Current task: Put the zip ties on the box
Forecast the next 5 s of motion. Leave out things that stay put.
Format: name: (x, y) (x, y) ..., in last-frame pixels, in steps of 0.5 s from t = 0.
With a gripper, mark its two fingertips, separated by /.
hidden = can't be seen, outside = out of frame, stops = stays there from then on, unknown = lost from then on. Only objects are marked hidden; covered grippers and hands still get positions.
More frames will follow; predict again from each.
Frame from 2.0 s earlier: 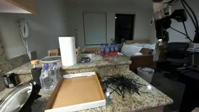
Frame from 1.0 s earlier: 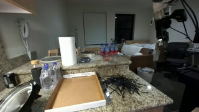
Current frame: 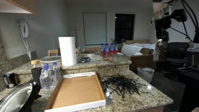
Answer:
gripper: (166, 48)/(162, 47) (161, 46)/(155, 45) (141, 42)/(134, 43) (133, 53)/(128, 55) (133, 52)/(128, 54) (126, 58)/(119, 60) (122, 68)/(116, 71) (123, 75)/(118, 80) (122, 77)/(117, 81) (120, 78)/(116, 82) (119, 80)/(117, 81)

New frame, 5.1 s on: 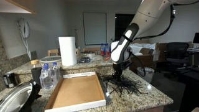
gripper: (119, 80)/(117, 81) (119, 80)/(118, 81) (120, 80)/(117, 83) (122, 79)/(117, 84) (122, 81)/(118, 84) (121, 83)/(120, 84) (123, 82)/(120, 84) (124, 79)/(118, 83) (123, 81)/(117, 84) (121, 82)/(119, 83) (121, 83)/(120, 83)

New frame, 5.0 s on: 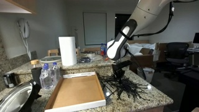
gripper: (121, 83)/(120, 83) (119, 79)/(118, 79) (119, 73)/(118, 73) (117, 68)/(115, 69) (119, 72)/(115, 74) (119, 76)/(114, 80) (119, 78)/(114, 82) (117, 79)/(113, 83) (116, 83)/(115, 84) (116, 83)/(115, 83) (116, 83)/(113, 85)

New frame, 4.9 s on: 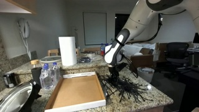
gripper: (116, 82)/(114, 85) (115, 81)/(110, 84) (118, 79)/(111, 83) (118, 81)/(110, 84) (117, 82)/(112, 84) (117, 82)/(113, 84) (118, 80)/(110, 83) (116, 81)/(107, 83) (117, 80)/(108, 82) (121, 82)/(112, 83) (120, 82)/(111, 84)

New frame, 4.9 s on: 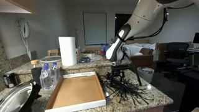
gripper: (121, 82)/(112, 84) (119, 83)/(112, 84) (117, 84)/(115, 84) (119, 83)/(113, 84) (119, 76)/(110, 77) (118, 74)/(112, 74) (119, 77)/(116, 77) (124, 80)/(116, 82) (123, 82)/(117, 84) (120, 83)/(119, 84) (120, 84)/(119, 84)

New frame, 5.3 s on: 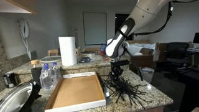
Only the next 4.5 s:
gripper: (118, 81)/(117, 81) (115, 74)/(114, 75) (113, 69)/(112, 69) (111, 65)/(110, 65) (119, 76)/(114, 77) (126, 80)/(116, 83) (128, 85)/(118, 88) (125, 86)/(118, 87) (121, 86)/(119, 87) (121, 87)/(120, 88)

